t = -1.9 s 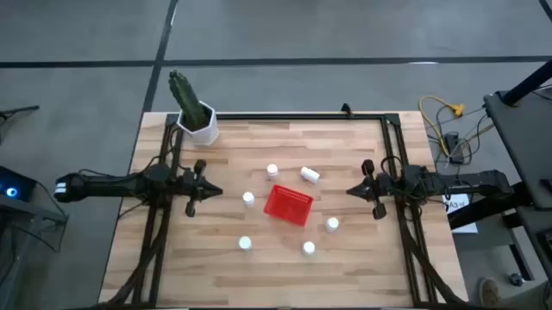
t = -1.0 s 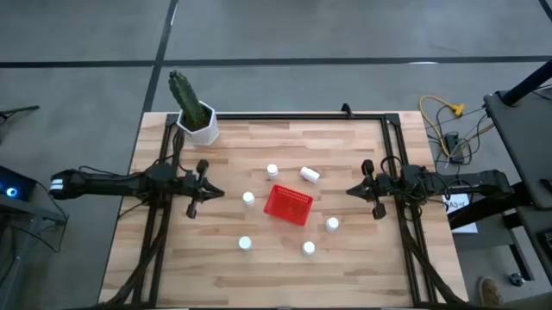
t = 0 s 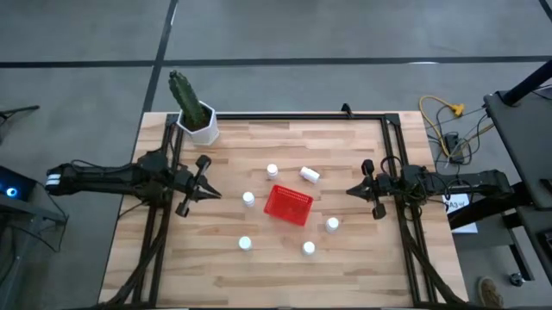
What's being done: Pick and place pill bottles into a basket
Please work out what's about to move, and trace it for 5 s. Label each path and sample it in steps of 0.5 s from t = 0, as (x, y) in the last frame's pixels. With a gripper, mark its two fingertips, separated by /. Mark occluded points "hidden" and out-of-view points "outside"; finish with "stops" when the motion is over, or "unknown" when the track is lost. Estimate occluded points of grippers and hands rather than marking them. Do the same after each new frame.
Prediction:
robot's right gripper: (346, 193)/(346, 193) (346, 193)/(346, 193) (346, 193)/(346, 193) (346, 193)/(346, 193) (346, 193)/(346, 193) (346, 193)/(346, 193) (346, 192)/(346, 192) (347, 192)/(347, 192) (348, 191)/(347, 188) (347, 193)/(344, 182) (339, 199)/(334, 185)

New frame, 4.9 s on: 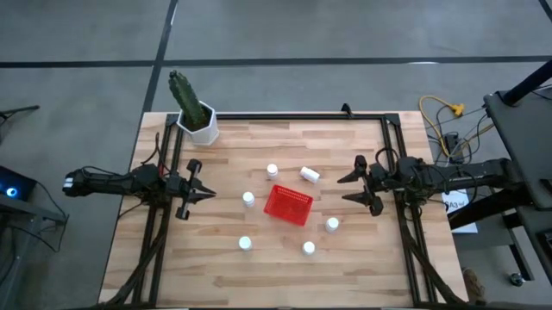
robot's right gripper: (341, 197)/(337, 184) (333, 209)/(329, 195) (331, 212)/(332, 199) (334, 216)/(336, 203) (337, 226)/(338, 212) (337, 229)/(338, 214) (335, 228)/(335, 214) (334, 229)/(334, 215) stops

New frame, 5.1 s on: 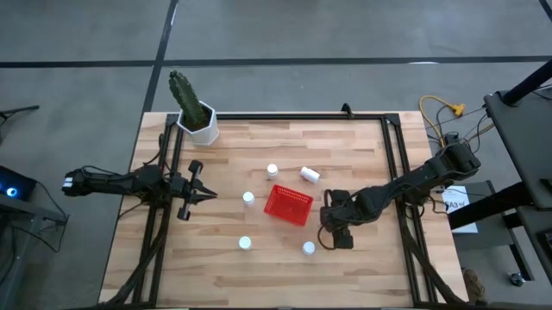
white pill bottle: hidden hidden hidden hidden hidden (309, 196) (304, 203) stops
robot's right gripper: (332, 231)/(331, 217) (331, 229)/(331, 216) (332, 228)/(331, 220) (328, 222)/(327, 214) (315, 207)/(314, 199) (310, 197)/(310, 189) (303, 205)/(302, 197) (302, 206)/(301, 199) (303, 204)/(303, 197) stops

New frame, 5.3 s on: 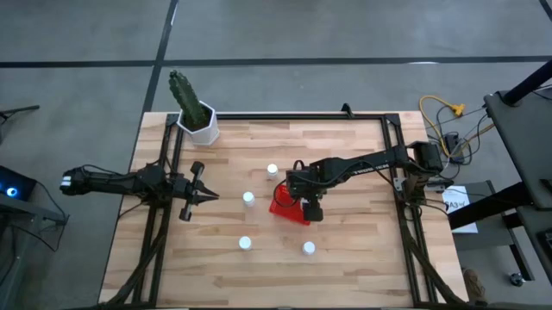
robot's right gripper: (306, 208)/(305, 196) (305, 207)/(305, 196) (300, 204)/(299, 193) (302, 196)/(302, 186) (309, 227)/(307, 216) (312, 240)/(309, 228) (310, 245)/(307, 227) (311, 250)/(309, 233) (313, 253)/(310, 236) (311, 254)/(308, 238) (309, 257)/(305, 237)

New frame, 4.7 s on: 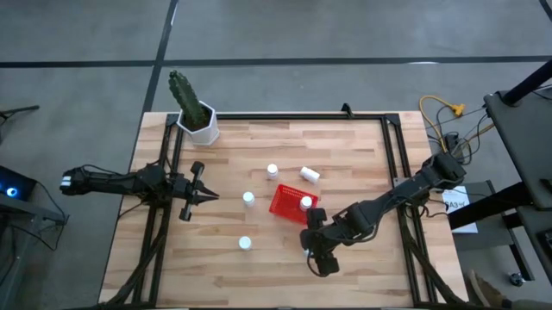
robot's right gripper: (309, 256)/(306, 238) (311, 256)/(306, 237) (310, 252)/(305, 234) (310, 252)/(305, 234) (311, 254)/(307, 238) (312, 256)/(307, 240) (311, 256)/(306, 241) (310, 254)/(307, 244) (305, 254)/(303, 246) (294, 242)/(290, 233) (291, 212)/(289, 204)

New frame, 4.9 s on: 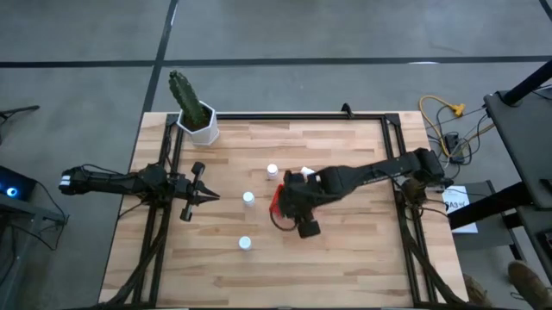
white pill bottle: hidden (290, 208) (290, 208) (291, 199) (291, 192) (292, 196) (293, 200) stops
robot's right gripper: (291, 216)/(289, 208) (291, 210)/(289, 202) (291, 210)/(289, 202) (292, 206)/(290, 198) (292, 193)/(291, 185) (294, 197)/(292, 190) (294, 201)/(293, 193) stops

